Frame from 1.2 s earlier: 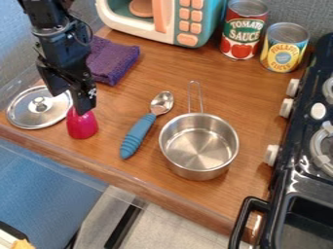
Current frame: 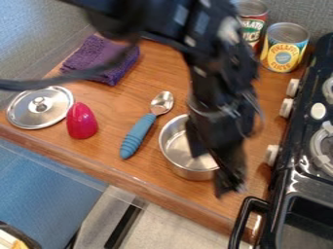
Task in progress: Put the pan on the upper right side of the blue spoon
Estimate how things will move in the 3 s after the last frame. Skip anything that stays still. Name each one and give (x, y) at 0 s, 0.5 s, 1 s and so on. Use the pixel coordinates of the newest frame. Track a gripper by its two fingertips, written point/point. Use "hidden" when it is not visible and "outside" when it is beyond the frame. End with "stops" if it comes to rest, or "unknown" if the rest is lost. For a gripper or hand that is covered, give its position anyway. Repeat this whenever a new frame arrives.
small silver pan: (199, 145) (199, 145) (193, 145) (192, 141) (209, 112) (208, 97) (207, 82)
black robot gripper: (195, 157)/(220, 197) (205, 168)/(226, 207) (202, 171)/(215, 192) (204, 167)/(209, 171) (228, 125)/(235, 126) (227, 111)/(236, 114) (227, 96)/(238, 101)

